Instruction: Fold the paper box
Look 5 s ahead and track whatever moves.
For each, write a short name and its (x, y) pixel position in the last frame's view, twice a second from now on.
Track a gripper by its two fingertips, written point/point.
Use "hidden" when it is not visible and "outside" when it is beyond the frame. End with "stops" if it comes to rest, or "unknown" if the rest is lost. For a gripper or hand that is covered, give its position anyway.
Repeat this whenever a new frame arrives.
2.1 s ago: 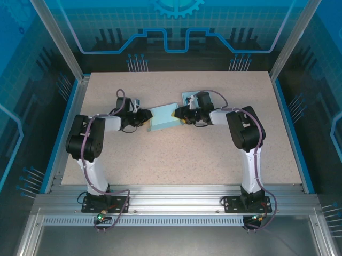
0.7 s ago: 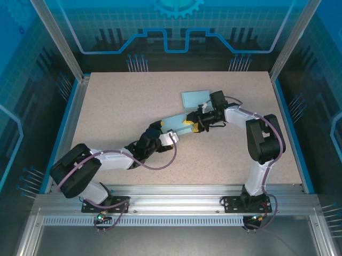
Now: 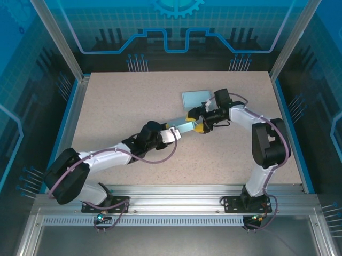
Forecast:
robot's left gripper: (168, 127)/(171, 135) (169, 129)/(171, 136) (171, 129)/(174, 140) (169, 121)/(174, 136) (156, 114)/(169, 121) (158, 123)/(167, 126) (160, 123)/(165, 124) (162, 125)/(164, 125) (165, 124)/(165, 125) stops
robot's right gripper: (186, 120)/(193, 129) (203, 111)/(212, 117) (198, 125)/(209, 123) (196, 120)/(207, 117) (199, 118)/(209, 115) (196, 118)/(204, 116) (194, 120)/(199, 118) (195, 120)/(199, 119) (196, 119)/(202, 118) (195, 113)/(200, 109) (196, 113)/(197, 113)

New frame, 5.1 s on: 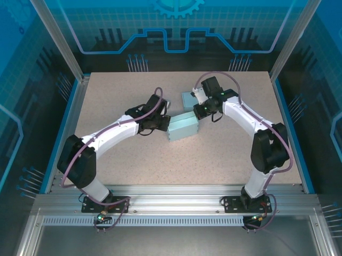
light blue paper box: (183, 126) (182, 126) (182, 126) (182, 128) (181, 129) (181, 130) (180, 130) (179, 129) (178, 129) (176, 130) (176, 130)
robot's left gripper: (165, 123)/(166, 123) (166, 123)/(166, 123) (166, 122)/(166, 122) (166, 121)/(167, 121) (167, 124)/(167, 124) (166, 124)/(166, 124) (164, 124)/(164, 124) (162, 127)/(162, 127) (158, 127)/(165, 129) (153, 131)/(169, 131) (152, 127)/(162, 122)
robot's right gripper: (196, 113)/(196, 113) (196, 115)/(197, 115) (196, 115)/(196, 115) (196, 118)/(197, 118) (198, 123)/(198, 122) (198, 124)/(198, 124) (196, 125)/(196, 125) (194, 127)/(194, 127) stops

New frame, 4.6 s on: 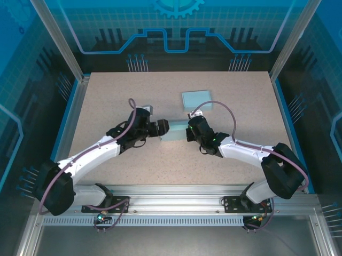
light blue paper box: (176, 130) (175, 130) (175, 130) (175, 130) (179, 129) (179, 129) (178, 128) (178, 130) (177, 131) (177, 131) (165, 120)
robot's left gripper: (151, 127)/(166, 125) (154, 129)/(163, 124) (159, 129)/(161, 127) (159, 126)/(161, 125) (162, 127)/(163, 126) (162, 127)/(163, 126) (162, 127)/(163, 127) (162, 141)/(163, 140) (156, 141)/(164, 139) (161, 139)/(167, 138) (150, 129)/(155, 128)
robot's right gripper: (192, 127)/(192, 127) (191, 127)/(192, 127) (191, 126)/(191, 126) (190, 130)/(200, 128) (184, 124)/(196, 123) (191, 124)/(199, 126) (191, 123)/(195, 124) (193, 136)/(198, 136) (195, 137)/(203, 137) (185, 132)/(194, 132) (174, 122)/(181, 122)

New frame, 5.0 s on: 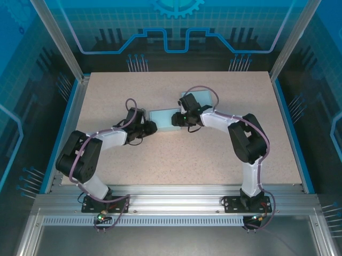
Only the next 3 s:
light blue paper box: (165, 120) (164, 115) (163, 111) stops
robot's left gripper: (150, 130)/(155, 128) (149, 119)/(153, 117) (139, 116)/(151, 112) (112, 122)/(131, 120) (111, 123)/(130, 124) (107, 119)/(125, 117) (108, 120)/(126, 118)
robot's right gripper: (174, 122)/(181, 122) (171, 116)/(178, 116) (182, 110)/(196, 108) (217, 114)/(237, 113) (226, 114)/(246, 114) (223, 118)/(242, 116) (217, 125)/(234, 120)

